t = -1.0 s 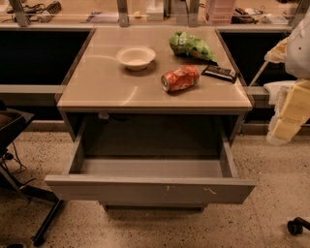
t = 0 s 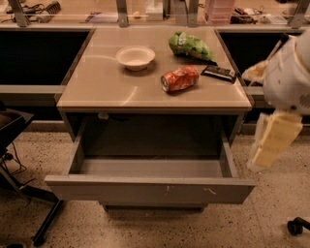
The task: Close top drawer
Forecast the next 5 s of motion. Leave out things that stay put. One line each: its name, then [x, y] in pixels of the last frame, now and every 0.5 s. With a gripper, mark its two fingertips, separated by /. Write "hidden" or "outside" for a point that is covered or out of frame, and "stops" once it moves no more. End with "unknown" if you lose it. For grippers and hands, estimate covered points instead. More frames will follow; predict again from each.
gray cabinet drawer: [151, 161] [151, 161] [151, 161] [151, 161] [151, 160] [151, 160] [152, 153] [152, 143] [153, 134] [153, 128] [153, 123]
white robot gripper with yellow fingers: [243, 76]/[254, 168] [199, 119]/[204, 211] [169, 167]/[167, 246] [173, 209]/[170, 246] [183, 215]/[172, 246] [197, 204]/[175, 246] [207, 191]/[183, 241] [199, 179]/[173, 228] [183, 169]/[159, 216] [170, 160]/[148, 204] [166, 153]/[144, 194]

